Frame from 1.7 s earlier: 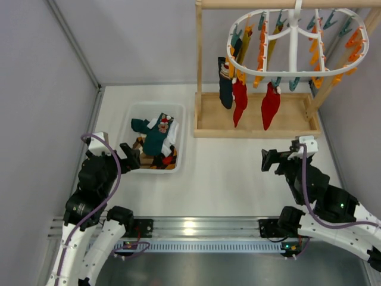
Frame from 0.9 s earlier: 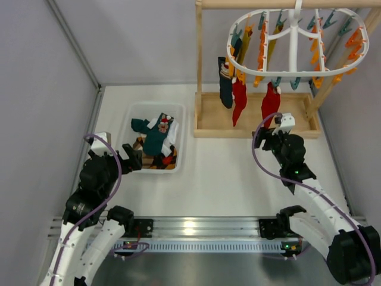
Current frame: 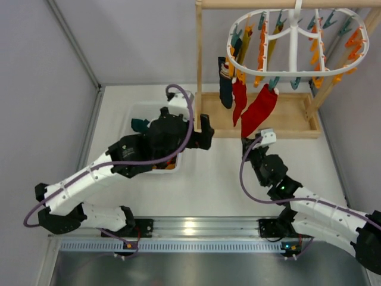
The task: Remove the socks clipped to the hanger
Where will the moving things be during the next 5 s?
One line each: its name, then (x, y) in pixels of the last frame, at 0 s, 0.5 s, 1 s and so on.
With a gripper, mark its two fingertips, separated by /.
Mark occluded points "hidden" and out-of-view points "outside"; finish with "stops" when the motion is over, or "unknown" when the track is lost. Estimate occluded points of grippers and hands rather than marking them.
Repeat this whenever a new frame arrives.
red sock: (260, 110) (248, 108) hidden hidden hidden hidden (220, 154) (223, 158) (214, 153) (179, 141) (149, 130)
red sock: (239, 100) hidden (227, 94) (227, 89) (227, 84) (229, 84) (227, 83) (229, 86) stops
dark Santa sock: (225, 82) (224, 76) (224, 71) (225, 69) (226, 67) (226, 67) (227, 64) (226, 67) stops
robot's left gripper: (186, 124)/(211, 129) (214, 92)/(247, 99) (235, 90)/(262, 102) (238, 85)/(262, 97) (239, 81)/(259, 89) (247, 75)/(261, 81) (249, 74)/(255, 77) (235, 84)/(257, 93) (152, 106)/(180, 106) (111, 146)/(136, 141) (119, 156)/(144, 153)
robot's right gripper: (243, 137)/(243, 137) (223, 139)/(224, 138) (210, 136)/(210, 136) (203, 134)/(204, 134) (206, 137)/(207, 137) (206, 140)/(207, 140) (207, 143)/(207, 143) (224, 154)/(225, 153) (209, 140)/(209, 140) (148, 112)/(148, 112) (156, 134)/(175, 119)

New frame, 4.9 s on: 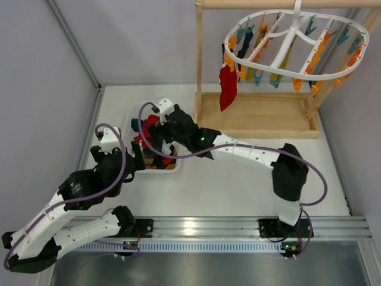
red sock: (228, 86) (228, 86) (227, 85) (232, 85) (229, 86) (230, 88) (241, 92) (253, 99) (247, 102) (239, 104) hidden
dark Santa sock: (226, 68) (226, 68) (226, 68) (226, 68) (226, 68) (226, 69) (227, 72) (227, 78) (226, 77) (226, 76) hidden
robot's left gripper: (116, 155)/(140, 152) (177, 151)/(196, 157) (210, 106)/(227, 114) (223, 105)/(226, 107) (220, 102)/(234, 110) (222, 98)/(222, 98) (233, 112)/(233, 112) (263, 122)/(263, 122) (265, 126)/(265, 126) (241, 122)/(241, 122) (234, 120)/(234, 120)
robot's right gripper: (151, 135)/(169, 121) (216, 143)/(237, 130) (254, 166)/(271, 151) (246, 173)/(262, 156) (248, 170)/(264, 154) (247, 170)/(263, 154) (258, 151)/(275, 142) (294, 104)/(319, 102) (230, 104)/(257, 95) (224, 90)/(248, 83) (217, 87)/(238, 82)

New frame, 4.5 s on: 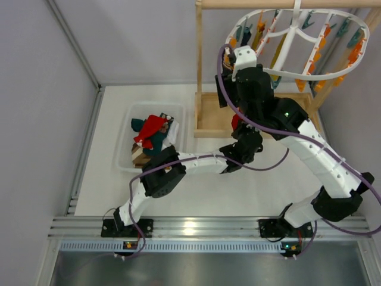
red sock: (238, 104) hidden hidden (254, 97) (260, 95) (249, 95) (232, 93) (233, 93) hidden hidden hidden
robot's left gripper: (241, 121)/(241, 121) (233, 119)/(233, 119) (239, 123)/(239, 123) (259, 126)/(259, 126) (280, 117)/(280, 117) (253, 120)/(253, 120) (233, 120)/(233, 120) (229, 122)/(229, 122) (233, 124)/(233, 124) (238, 126)/(238, 126) (241, 127)/(241, 127)
robot's right gripper: (223, 90)/(246, 84) (217, 86)/(239, 81) (217, 80)/(237, 77) (237, 85)/(260, 83) (290, 86)/(316, 87) (274, 93)/(294, 92) (223, 96)/(240, 91) (219, 75)/(234, 73) (221, 76)/(237, 74) (223, 74)/(238, 73) (229, 72)/(241, 71)

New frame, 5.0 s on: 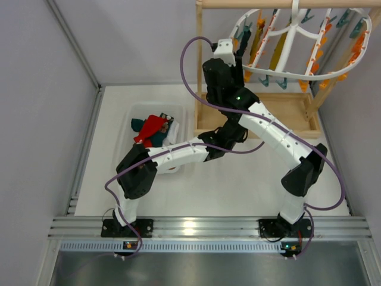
red sock: hidden (239, 94) (240, 94) (239, 95) (250, 99) (258, 103) (266, 107) (273, 111) (271, 109) (265, 103) hidden
dark Santa sock: hidden hidden hidden (233, 79) (236, 82) (236, 86) (239, 92) (243, 100) (243, 99) (235, 90) (239, 88)
white oval clip hanger: (300, 42) (300, 42) (300, 42) (302, 40) (306, 36) (307, 37) (306, 39) (305, 41) (306, 41) (307, 40) (309, 38)
wooden stand: (274, 80) (274, 80) (274, 80) (277, 80) (281, 81) stops
robot's left gripper: (241, 127)/(241, 127) (242, 127)/(242, 127) (243, 127)/(243, 127) (242, 128)/(242, 128) (253, 135)/(256, 137) (241, 129)/(261, 140) (240, 133)/(259, 144) (256, 133)/(272, 148) (268, 134)/(269, 135) (267, 128)/(267, 128) (272, 131)/(272, 131)
robot's right gripper: (229, 72)/(242, 71) (234, 71)/(244, 71) (239, 70)/(242, 70) (238, 74)/(240, 73) (256, 78)/(258, 78) (260, 83)/(263, 83) (277, 89)/(279, 88) (279, 90)/(282, 89) (275, 93)/(277, 92) (277, 95)/(292, 94) (248, 92)/(267, 91)

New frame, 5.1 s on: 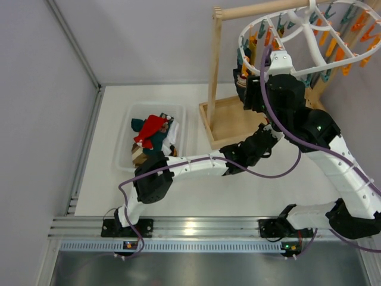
red sock: hidden hidden hidden hidden hidden (199, 126) (152, 123) (159, 133) (158, 133) (154, 127) (155, 127)
dark Santa sock: (242, 89) (233, 95) (243, 92) (240, 95) (241, 94) (243, 97) (260, 102) (270, 106) (259, 111) (249, 100) (238, 91)
white oval clip hanger: (310, 38) (308, 39) (309, 38) (309, 38) (309, 38) (308, 39) (305, 42) (303, 43) (300, 42) (303, 41) (310, 38)
robot's left gripper: (272, 131)/(272, 131) (272, 130)/(272, 130) (274, 131)/(274, 131) (274, 132)/(274, 132) (268, 140)/(268, 140) (209, 128)/(209, 128) (158, 122)/(158, 122) (159, 132)/(165, 131) (150, 123)/(170, 119) (188, 130)/(208, 135) (226, 123)/(242, 134)
robot's right gripper: (247, 92)/(265, 90) (262, 85)/(280, 83) (268, 86)/(282, 84) (268, 84)/(279, 82) (269, 83)/(276, 82) (274, 87)/(281, 87) (304, 87)/(311, 88) (311, 92)/(317, 93) (305, 94)/(317, 96) (299, 99)/(322, 104) (289, 111)/(316, 113)

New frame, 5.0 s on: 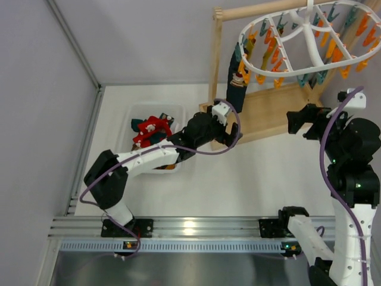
dark Santa sock: (237, 91) (239, 86) (238, 91) (239, 90) (238, 89) (238, 89) (238, 87) (237, 88) (244, 94) (268, 105) (282, 112)
robot's left gripper: (225, 123)/(241, 134) (222, 128)/(238, 138) (218, 139)/(234, 150) (223, 137)/(239, 148) (236, 117)/(255, 123) (231, 106)/(249, 111) (237, 98)/(245, 101) (238, 102)/(238, 102) (246, 118)/(246, 118) (278, 125)/(278, 125) (288, 130)/(288, 130)
robot's right gripper: (289, 111)/(316, 113) (286, 93)/(307, 96) (277, 90)/(296, 91) (246, 112)/(266, 108) (282, 125)/(308, 122) (269, 140)/(292, 133) (261, 144)/(282, 135) (260, 144)/(281, 136) (268, 128)/(291, 118) (268, 110)/(295, 105) (256, 97)/(283, 93)

